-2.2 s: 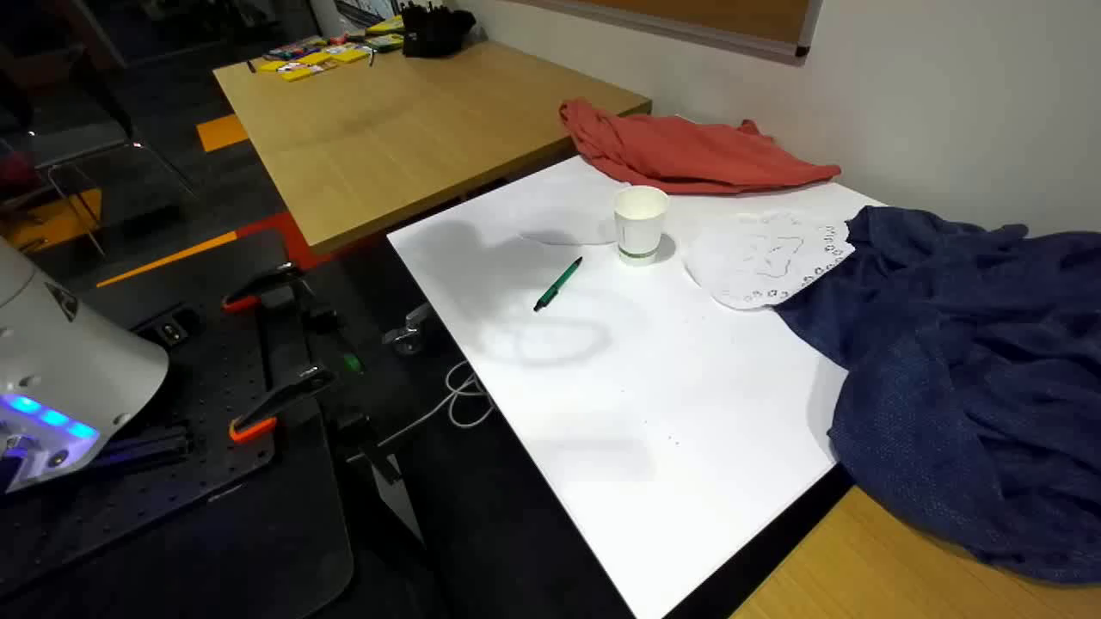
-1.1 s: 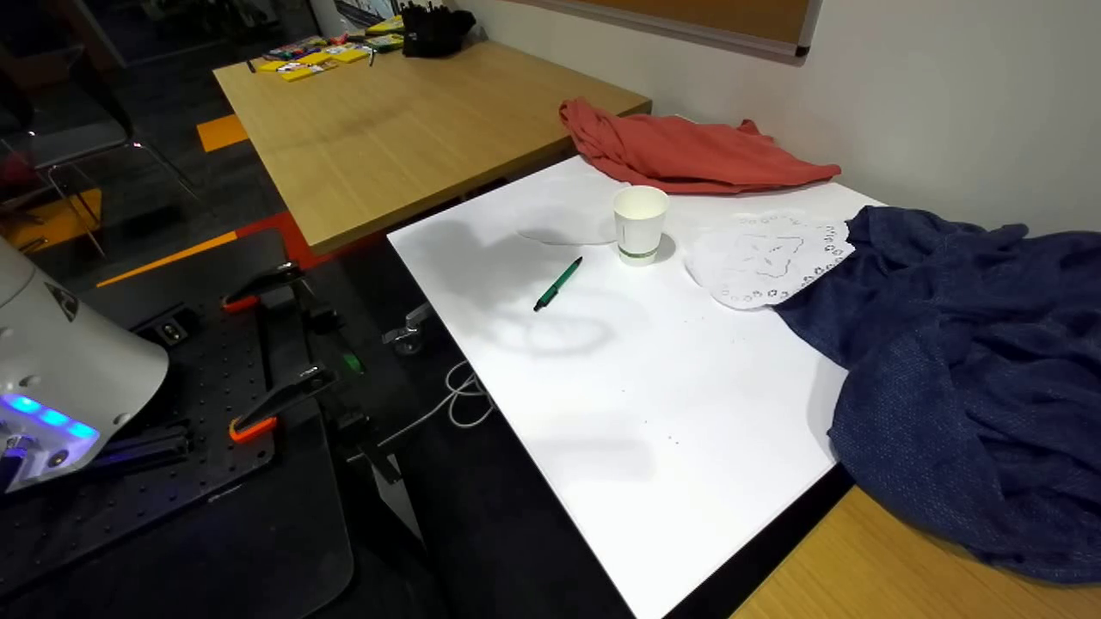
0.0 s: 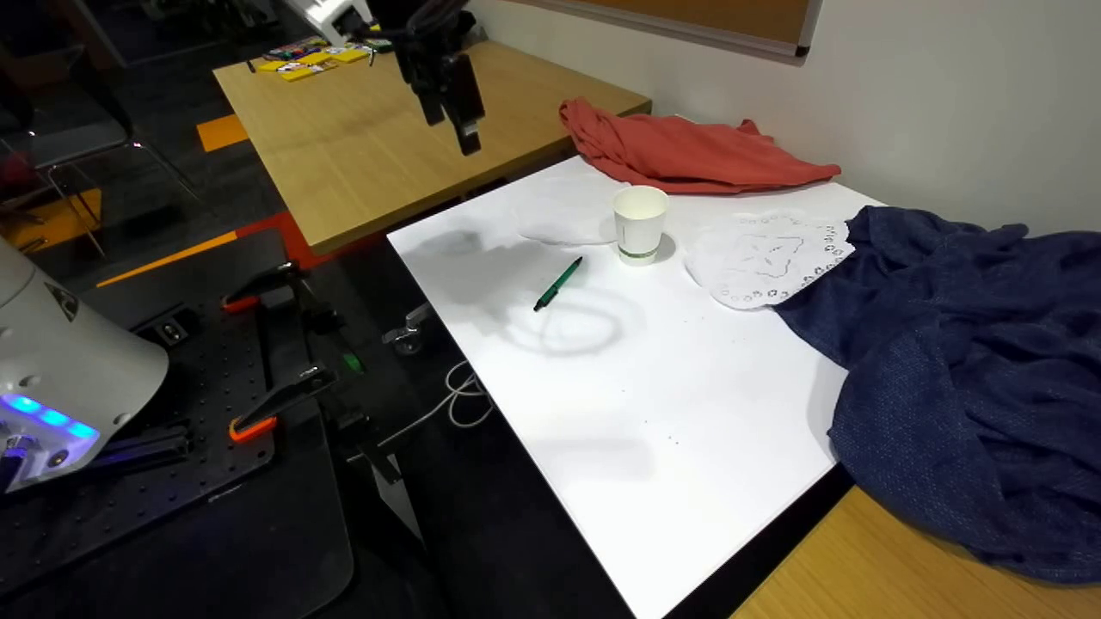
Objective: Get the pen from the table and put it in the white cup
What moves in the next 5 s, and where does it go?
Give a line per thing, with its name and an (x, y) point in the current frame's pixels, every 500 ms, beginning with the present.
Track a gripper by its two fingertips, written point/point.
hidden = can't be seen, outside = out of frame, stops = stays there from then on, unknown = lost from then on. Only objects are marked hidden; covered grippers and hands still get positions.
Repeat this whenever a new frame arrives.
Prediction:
gripper: (472, 148)/(437, 121) (506, 205)/(472, 178) (542, 238)/(502, 217) (546, 239)/(506, 218) (560, 242)/(519, 225) (573, 254)/(532, 237) (580, 261)/(537, 246) (585, 275)/(542, 259) (579, 281)/(552, 270) (568, 275)/(562, 273) (579, 262)/(574, 260)

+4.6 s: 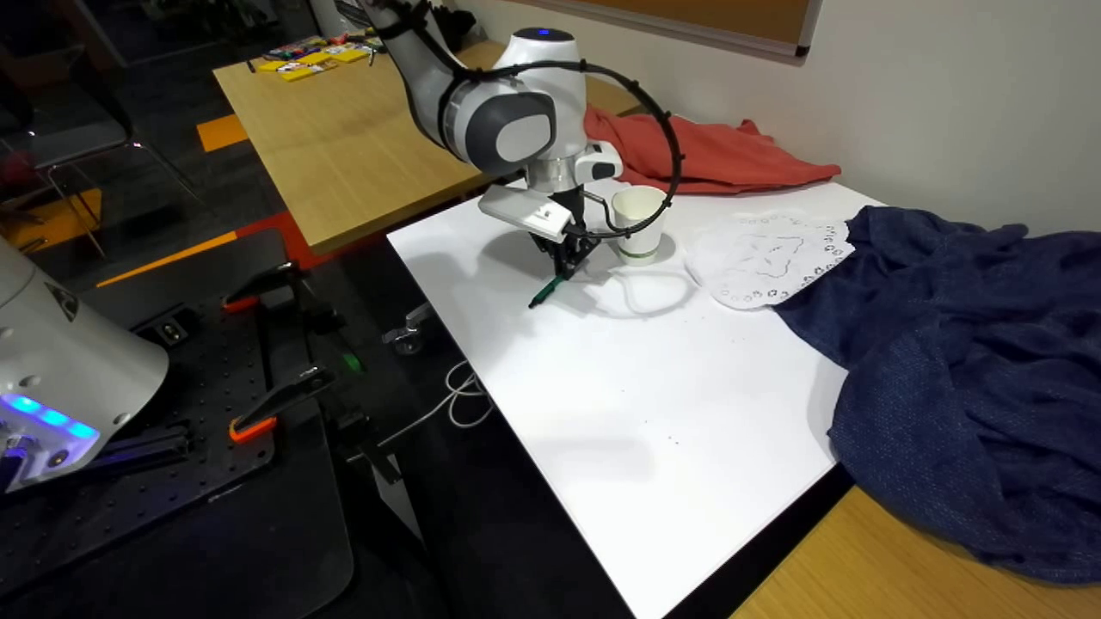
green pen: (554, 282) (560, 259) (555, 214) (536, 146) (527, 123) (535, 124) (565, 120) (600, 117) (614, 115) (619, 109) (632, 93)
gripper: (568, 275)/(563, 273) (581, 255)/(576, 253) (574, 208)/(568, 206) (556, 139)/(551, 137) (548, 119)/(543, 116) (554, 120)/(549, 118) (579, 115)/(577, 114) (618, 110)/(618, 109) (625, 106)/(628, 105) (624, 103)/(628, 103) (644, 77)/(647, 76)

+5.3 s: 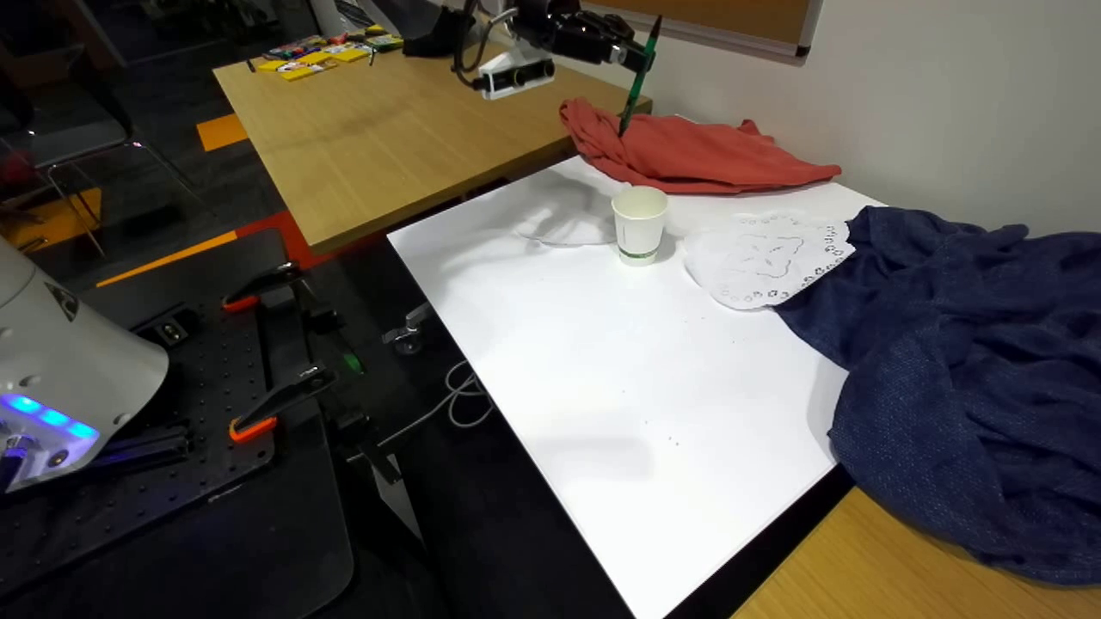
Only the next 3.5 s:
green pen: (640, 77) (647, 97) (654, 123) (653, 144) (652, 168) (650, 186) (650, 197) (647, 227)
gripper: (643, 66)/(648, 65) (649, 89)/(653, 87) (656, 114)/(660, 111) (655, 136)/(659, 134) (654, 161)/(658, 159) (652, 178)/(656, 176) (648, 186)/(656, 181) (636, 181)/(660, 166)

